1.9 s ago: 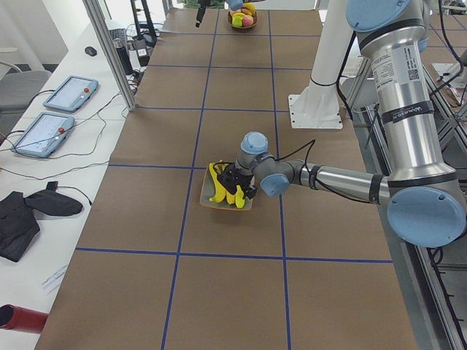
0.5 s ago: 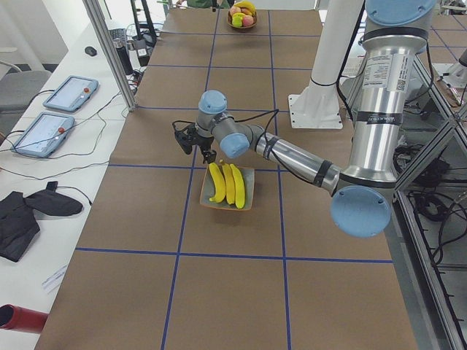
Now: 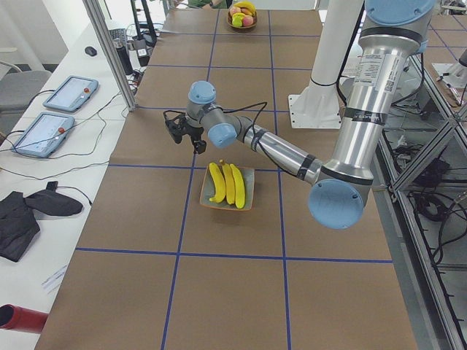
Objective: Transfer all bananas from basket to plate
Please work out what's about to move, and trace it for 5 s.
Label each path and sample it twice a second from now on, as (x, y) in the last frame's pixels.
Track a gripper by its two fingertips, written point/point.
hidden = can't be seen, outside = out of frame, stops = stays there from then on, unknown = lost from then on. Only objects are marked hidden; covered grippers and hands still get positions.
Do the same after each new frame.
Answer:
robot's left gripper: (195, 152)/(185, 135) (192, 146)/(182, 129) stops
robot's right gripper: outside outside (249, 3)/outside (249, 4)/outside (249, 4)/outside (249, 8)/(250, 0) (248, 9)/(249, 2) (247, 8)/(247, 4) (244, 5)/(245, 1) outside outside

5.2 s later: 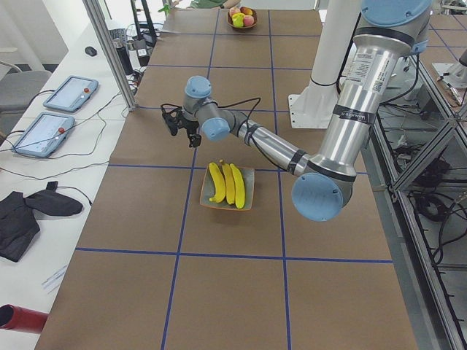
yellow banana: hidden hidden (192, 23) (202, 32) (211, 41) (217, 46) (220, 49) (223, 50) (226, 50) stops
robot's left gripper: (191, 146)/(181, 129) (188, 143)/(179, 126) (185, 125)/(176, 108) (191, 105)/(182, 88) (195, 90)/(184, 74) (210, 80)/(200, 64) (217, 70)/(207, 54) (221, 66)/(210, 50) stops
robot's right gripper: outside outside (195, 25)/(195, 23) (205, 40)/(206, 39) (215, 43)/(215, 43) (219, 48)/(219, 49) (222, 50)/(221, 50) (224, 50)/(223, 50) (226, 51)/(225, 52) (229, 52)/(228, 53) (231, 51)/(230, 51)

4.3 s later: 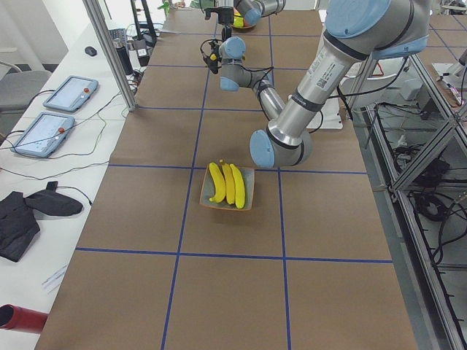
yellow banana: (228, 50) (229, 50) (229, 50) (230, 50) (231, 50) (231, 50) (231, 50) (228, 56) (219, 71) (208, 90) (196, 110)
robot's left gripper: (224, 64)/(213, 49) (224, 66)/(213, 51) (224, 66)/(213, 51) (224, 63)/(214, 49) (223, 61)/(216, 52) (222, 59)/(217, 53) (222, 60)/(217, 53) (220, 65)/(215, 59) (208, 76)/(203, 70) (192, 93)/(187, 86) (184, 111)/(180, 104)
robot's right gripper: (228, 53)/(226, 53) (231, 51)/(229, 52) (232, 51)/(230, 51) (231, 51)/(230, 51) (232, 51)/(230, 51) (232, 50)/(230, 51) (233, 47)/(230, 48) (231, 35)/(229, 38) (221, 18)/(221, 21) (201, 21)/(203, 19) (203, 26)/(202, 19)

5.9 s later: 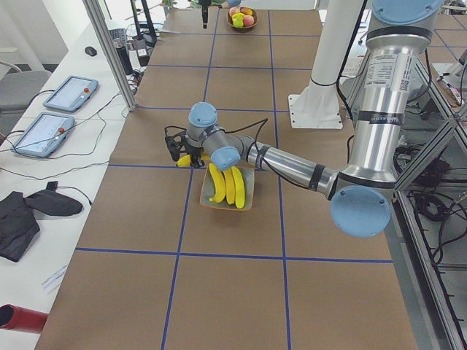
yellow banana: (201, 157) (209, 166) (217, 174) (221, 178) (223, 180) stops
robot's left gripper: (193, 165)/(189, 157) (196, 174)/(193, 166) (208, 179)/(205, 172) (213, 185)/(210, 178) (214, 187)/(209, 174) (214, 184)/(208, 166) (201, 179)/(197, 160) (180, 194)/(184, 173) (173, 232)/(181, 208) (181, 254)/(190, 229) (187, 259)/(195, 233)
robot's right gripper: (206, 28)/(205, 21) (206, 29)/(205, 21) (206, 29)/(205, 22) (206, 29)/(205, 22) (206, 29)/(205, 22) (206, 29)/(205, 22) (205, 27)/(204, 20) (207, 17)/(205, 10) (217, 10)/(216, 3) (223, 7)/(223, 1) (228, 4)/outside

